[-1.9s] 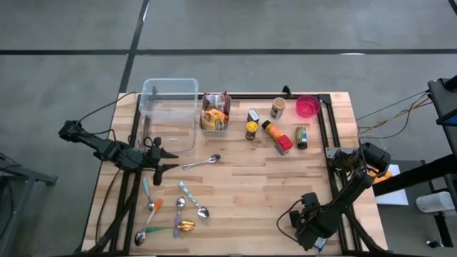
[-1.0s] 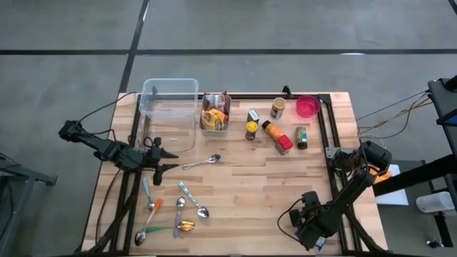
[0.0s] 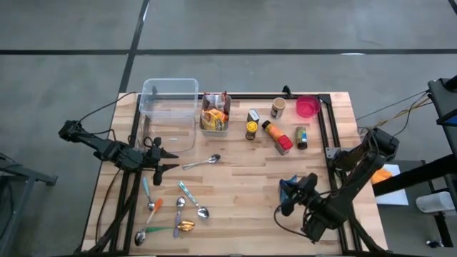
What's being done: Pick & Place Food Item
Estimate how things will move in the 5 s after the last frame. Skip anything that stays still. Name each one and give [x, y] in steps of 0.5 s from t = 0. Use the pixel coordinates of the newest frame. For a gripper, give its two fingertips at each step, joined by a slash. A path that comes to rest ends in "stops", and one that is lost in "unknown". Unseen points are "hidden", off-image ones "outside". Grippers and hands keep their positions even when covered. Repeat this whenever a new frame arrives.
blue snack bag: [288, 191] [281, 172] [258, 157] [240, 141] [234, 124] [234, 108] [227, 104] [218, 104] stops
robot's right gripper: [280, 182]/[281, 181] [274, 163]/[275, 162] [251, 146]/[252, 145] [230, 134]/[231, 133] [227, 113]/[227, 112] [230, 98]/[230, 97] [218, 90]/[218, 90] [209, 99]/[209, 98] [205, 107]/[205, 106] stops

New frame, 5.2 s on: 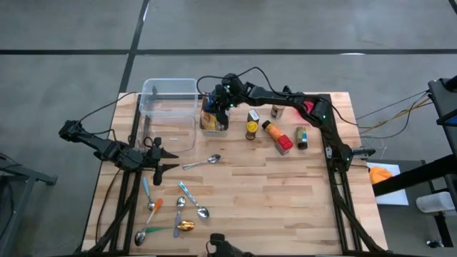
robot's right gripper: [206, 112]/[206, 111] [206, 114]/[206, 110] [203, 110]/[204, 102] [212, 111]/[214, 103] [210, 114]/[211, 106] [210, 116]/[212, 108] [207, 117]/[209, 109] [207, 118]/[208, 110] [205, 118]/[207, 110] [205, 117]/[206, 109] [206, 113]/[207, 104]

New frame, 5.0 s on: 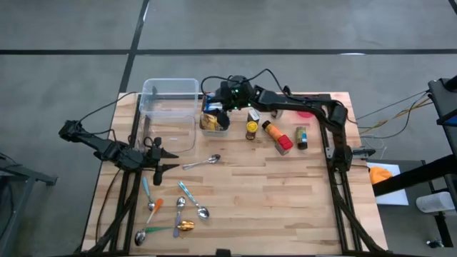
robot's right gripper: [206, 113]/[207, 104] [210, 127]/[212, 116] [220, 136]/[222, 125] [230, 142]/[232, 131] [248, 157]/[250, 145] [262, 151]/[265, 141] [263, 152]/[265, 142] [262, 152]/[265, 142] [262, 152]/[265, 142] [259, 146]/[264, 137] [246, 135]/[254, 128]

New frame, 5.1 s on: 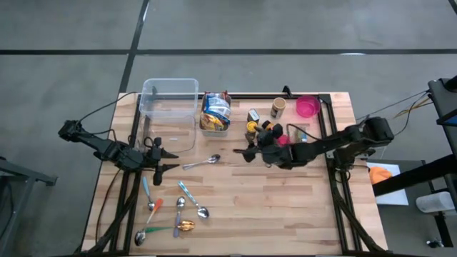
robot's right gripper: [245, 134]/[254, 127] [244, 131]/[252, 124] [245, 131]/[253, 125] [244, 132]/[256, 123] [243, 129]/[256, 120] [246, 129]/[259, 122] [244, 131]/[257, 124] [246, 130]/[255, 125] [247, 130]/[255, 125] [246, 130]/[254, 126] [238, 127]/[246, 122]

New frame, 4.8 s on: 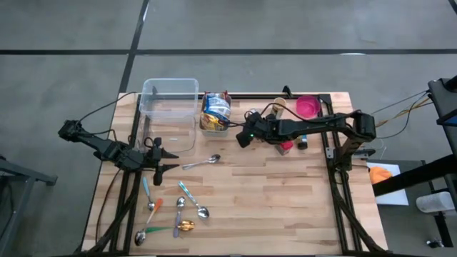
yellow-capped spice jar: hidden [224, 114] [211, 105] [199, 101] [194, 103] [192, 104] [176, 105] [165, 107] stops
robot's right gripper: [244, 129]/[252, 125] [226, 119]/[233, 112] [209, 106]/[213, 97] [189, 99]/[192, 90] [184, 104]/[186, 95] [188, 106]/[190, 97] [187, 107]/[191, 96] [187, 107]/[191, 96] [183, 110]/[185, 98] [179, 103]/[181, 92] [174, 107]/[175, 98]

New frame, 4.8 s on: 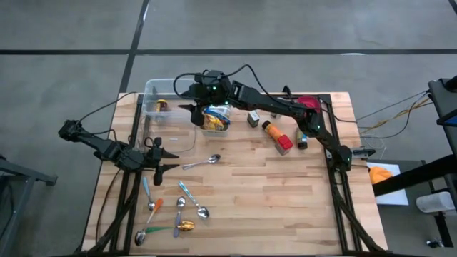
robot's right gripper: [179, 106]/[180, 97] [168, 120]/[169, 111] [209, 120]/[214, 112] [244, 115]/[250, 109] [255, 107]/[262, 103] [253, 109]/[262, 103] [248, 110]/[260, 103] [248, 114]/[260, 107] [248, 117]/[260, 110] [248, 119]/[259, 113] [251, 118]/[257, 114]

